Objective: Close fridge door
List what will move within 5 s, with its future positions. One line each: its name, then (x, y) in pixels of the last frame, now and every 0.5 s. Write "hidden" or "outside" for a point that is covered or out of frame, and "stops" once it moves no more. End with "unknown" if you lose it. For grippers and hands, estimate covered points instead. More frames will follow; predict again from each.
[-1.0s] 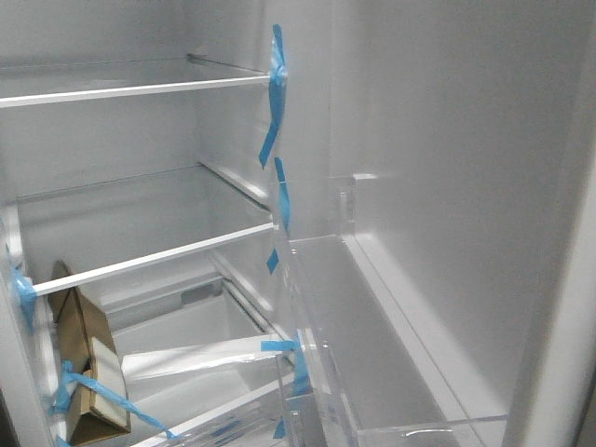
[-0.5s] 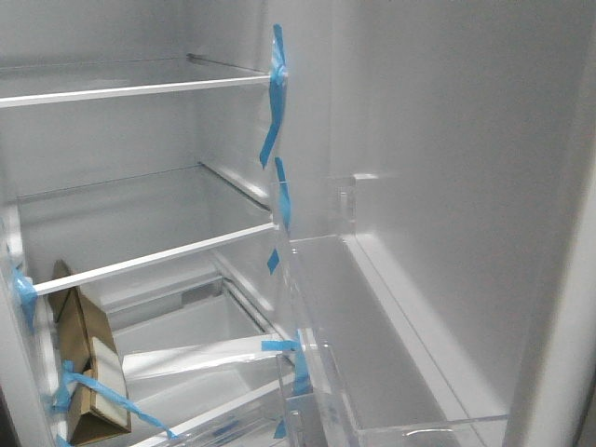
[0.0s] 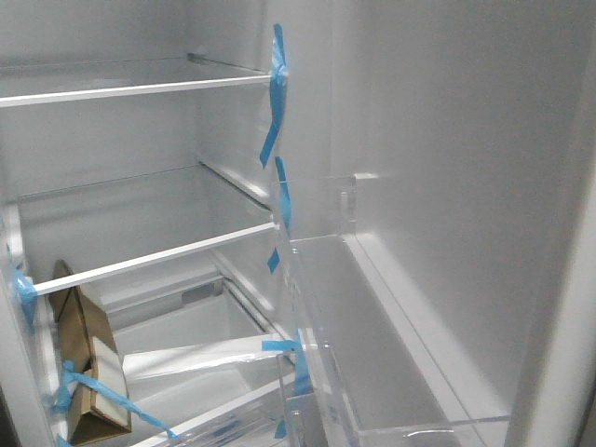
gray fridge door: (447, 228) (447, 228) (445, 230) (443, 232) (428, 237) (265, 223) (205, 219) (199, 220) (192, 220) stops

